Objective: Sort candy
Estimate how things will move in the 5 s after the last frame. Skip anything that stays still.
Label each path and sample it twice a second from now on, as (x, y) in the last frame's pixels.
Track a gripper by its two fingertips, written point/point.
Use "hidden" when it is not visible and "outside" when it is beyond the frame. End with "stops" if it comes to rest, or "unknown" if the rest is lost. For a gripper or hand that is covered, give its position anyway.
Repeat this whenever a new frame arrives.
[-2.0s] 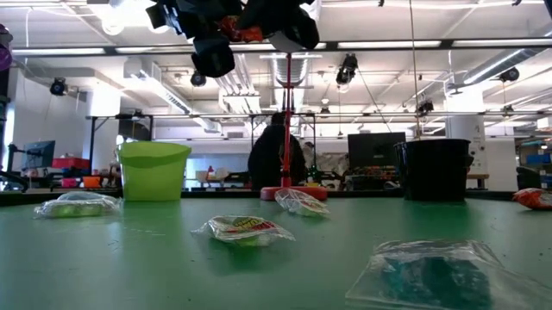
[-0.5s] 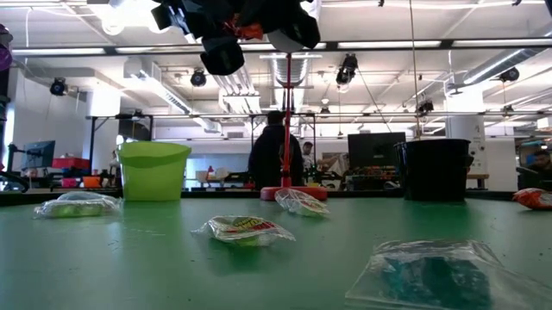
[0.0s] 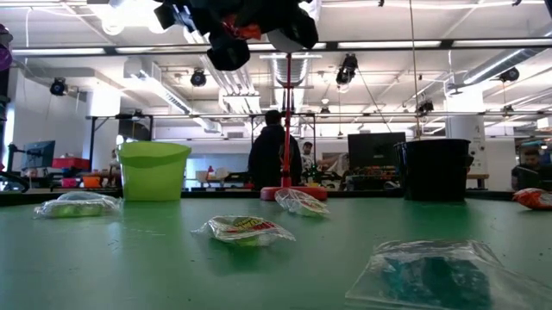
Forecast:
orange wrapped candy: (241, 28) (238, 28) (235, 28) (234, 29) (220, 30) (176, 32) hidden hidden hidden hidden hidden
robot's left gripper: (245, 27)/(236, 5) (233, 30)/(228, 15) (232, 27)/(228, 17) (230, 26)/(227, 19) (225, 29)/(223, 22) (153, 21)/(150, 13) outside outside outside outside outside
robot's right gripper: (242, 32)/(244, 37) (241, 33)/(244, 37) (240, 31)/(242, 36) (238, 28)/(243, 37) (236, 24)/(242, 36) (241, 16)/(246, 27) (246, 21)/(250, 31) (249, 24)/(253, 33) (263, 33)/(269, 46) (267, 42)/(270, 50) (272, 52)/(274, 66)

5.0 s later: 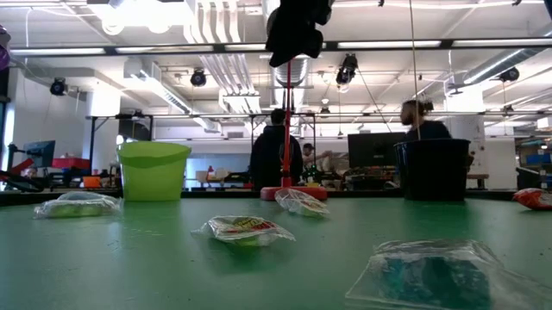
teal candy in clear wrapper: (297, 200) (297, 200) (297, 200) (297, 200) (296, 199) (293, 195) (290, 192) (279, 168) (257, 112) (236, 57) (228, 37)
robot's left gripper: outside outside outside outside outside outside outside outside (163, 41)/(159, 37) (187, 52)/(187, 46) (200, 64)/(203, 56)
robot's right gripper: (272, 52)/(274, 66) (279, 125)/(276, 130) (306, 167)/(298, 170) (306, 181)/(299, 182) (311, 195)/(304, 195) (307, 211)/(303, 211) (294, 204)/(293, 204) (266, 156)/(266, 156) (233, 87)/(233, 87) (231, 50)/(231, 50) (231, 43)/(231, 43)

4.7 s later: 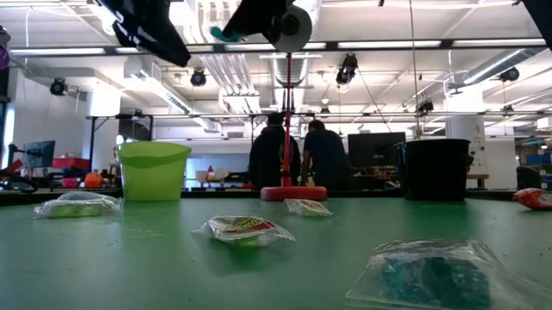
robot's left gripper: (186, 65)/(189, 60) (209, 52)/(211, 43) (218, 43)/(220, 33) (223, 38)/(224, 26) (225, 33)/(225, 29) (226, 38)/(226, 38) stops

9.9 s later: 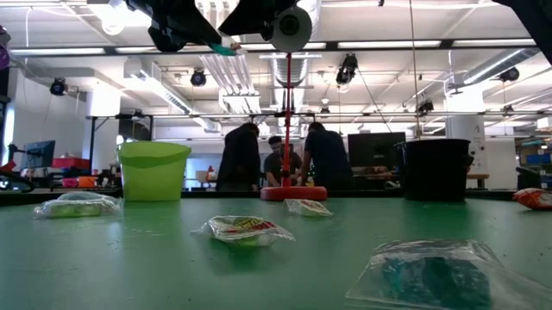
teal candy in clear wrapper: (226, 47) (226, 47) (226, 47) (226, 46) (225, 43) (204, 61) (171, 90) (154, 110) (147, 121) hidden hidden
robot's left gripper: (219, 42)/(219, 42) (219, 42)/(219, 42) (219, 43)/(219, 43) (219, 40)/(219, 40) (217, 37)/(217, 37) (201, 51)/(201, 51) (166, 84)/(166, 84) (147, 102)/(147, 102) (146, 112)/(151, 114) (142, 122)/(145, 117) (123, 122)/(121, 114)
robot's right gripper: (222, 31)/(223, 32) (222, 30)/(223, 32) (222, 29)/(226, 36) (219, 24)/(226, 38) (218, 23)/(226, 36) (222, 28)/(229, 43) (233, 43)/(239, 56) (236, 48)/(242, 59) (241, 53)/(248, 65) (257, 70)/(264, 80) (271, 81)/(279, 90)

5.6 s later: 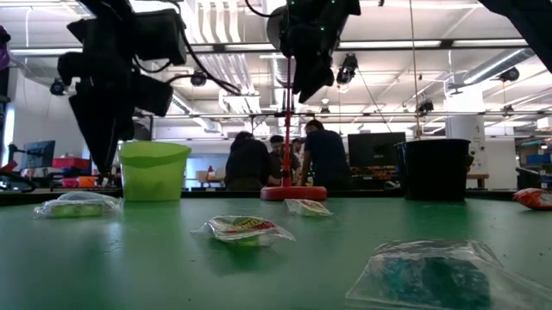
green candy in clear wrapper: (87, 202) (87, 202) (86, 198) (100, 162) (135, 108) (152, 103) hidden hidden hidden hidden hidden
robot's left gripper: (103, 170)/(100, 164) (93, 198)/(89, 192) (81, 210)/(78, 207) (106, 164)/(106, 164) (139, 105)/(139, 105) (154, 98)/(154, 98) (160, 93)/(164, 94) (152, 89)/(155, 88) (145, 84)/(146, 83) (137, 69)/(138, 68) (135, 66)/(136, 65)
robot's right gripper: (296, 93)/(301, 101) (301, 94)/(306, 103) (302, 94)/(307, 102) (304, 94)/(309, 103) (317, 100)/(323, 109) (328, 114)/(333, 122) (339, 119)/(343, 128) (355, 98)/(363, 108) (388, 90)/(399, 96) (458, 72)/(485, 73) (483, 67)/(524, 67)

